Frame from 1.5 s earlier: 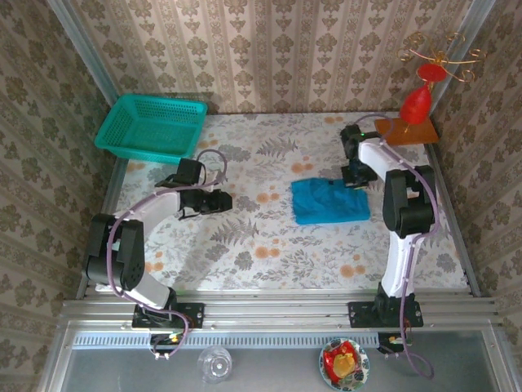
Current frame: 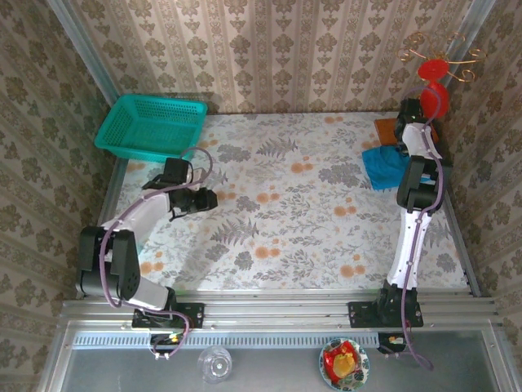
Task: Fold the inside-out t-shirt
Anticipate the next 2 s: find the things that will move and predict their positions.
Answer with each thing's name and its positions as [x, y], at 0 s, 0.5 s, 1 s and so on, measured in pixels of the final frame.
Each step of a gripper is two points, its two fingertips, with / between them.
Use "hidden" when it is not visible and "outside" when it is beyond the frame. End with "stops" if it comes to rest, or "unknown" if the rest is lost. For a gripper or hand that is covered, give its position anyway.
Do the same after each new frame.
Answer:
red wine glass: [434, 91] [433, 92] [422, 102] stops
robot's left gripper: [209, 204]/[215, 203] [194, 199]/[205, 196] [159, 210]/[187, 202] [143, 206]/[173, 200] [158, 190]/[186, 190]
robot's right gripper: [425, 148]/[427, 148] [427, 153]/[439, 152] [387, 171]/[417, 172] [362, 180]/[391, 185] [355, 185]/[383, 188]

